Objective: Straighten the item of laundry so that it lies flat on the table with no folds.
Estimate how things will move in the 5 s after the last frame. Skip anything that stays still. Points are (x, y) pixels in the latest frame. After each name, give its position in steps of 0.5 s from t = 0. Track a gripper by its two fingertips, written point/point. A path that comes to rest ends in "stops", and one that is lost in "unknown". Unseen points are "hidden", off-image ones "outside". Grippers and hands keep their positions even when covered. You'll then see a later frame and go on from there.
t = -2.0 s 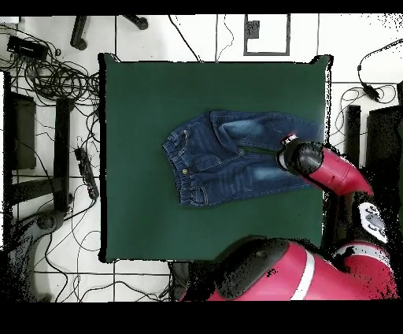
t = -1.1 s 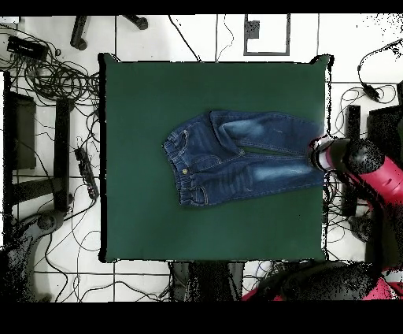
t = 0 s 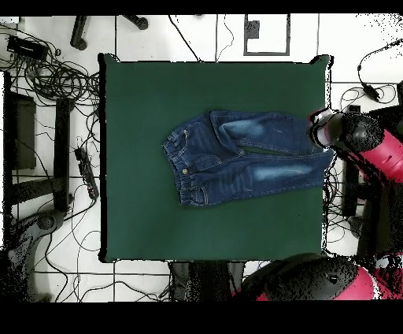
gripper: (312, 120)/(317, 132) (307, 116)/(311, 127) (301, 112)/(305, 124) (284, 119)/(288, 130) (273, 127)/(278, 137) (281, 124)/(287, 134) (292, 122)/(298, 132) (297, 121)/(303, 132) stops

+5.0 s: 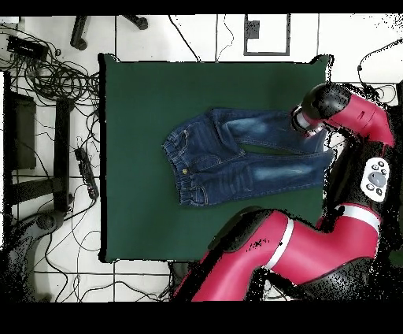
gripper: (295, 123)/(302, 133) (298, 126)/(298, 127) (298, 126)/(298, 126) (298, 126)/(298, 126) (299, 125)/(299, 125) (304, 124)/(304, 124) (314, 128)/(314, 128) (317, 130)/(317, 130) (320, 128)/(320, 128) (327, 127)/(327, 127) (332, 127)/(332, 127)

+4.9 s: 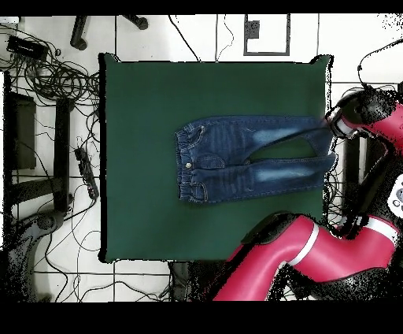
gripper: (332, 127)/(332, 127) (331, 125)/(331, 125) (328, 124)/(328, 124) (330, 124)/(330, 124) (334, 124)/(334, 124) (334, 123)/(334, 123) (330, 119)/(330, 119) (326, 116)/(337, 121) (326, 116)/(337, 121) (326, 116)/(337, 122) (327, 120)/(338, 125)

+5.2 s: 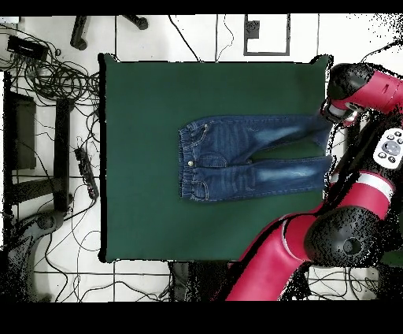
gripper: (328, 120)/(339, 125) (330, 120)/(341, 125) (330, 119)/(341, 125) (329, 119)/(340, 124) (321, 119)/(332, 124) (305, 112)/(316, 118) (291, 103)/(302, 109) (272, 99)/(283, 105) (249, 90)/(259, 97) (226, 64)/(236, 72) (203, 59)/(211, 70)

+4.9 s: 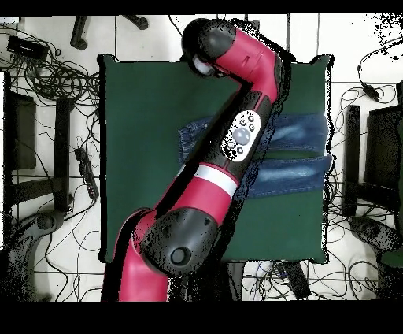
gripper: (208, 59)/(218, 69) (192, 61)/(199, 72) (178, 74)/(184, 86) (173, 94)/(178, 105) (167, 98)/(172, 109) (177, 106)/(182, 116) (190, 112)/(195, 122) (197, 123)/(200, 132) (195, 124)/(197, 133) (188, 118)/(190, 127) (186, 119)/(188, 128)

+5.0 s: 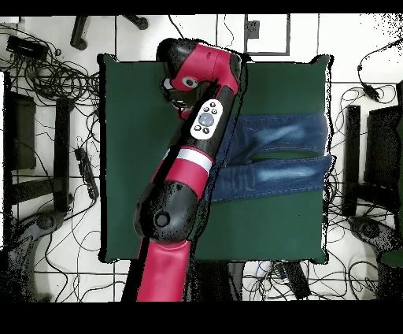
blue jeans: (252, 156) (252, 156) (252, 156) (252, 156) (252, 156) (251, 152) (249, 142) (246, 138) (246, 137) (246, 134) (245, 129)
gripper: (186, 119)/(188, 128) (192, 128)/(194, 136) (194, 129)/(196, 136) (194, 130)/(194, 130) (194, 129)/(194, 129) (191, 120)/(191, 120) (184, 99)/(184, 99) (180, 92)/(180, 93) (179, 91)/(179, 91) (179, 83)/(179, 83) (178, 75)/(178, 75)

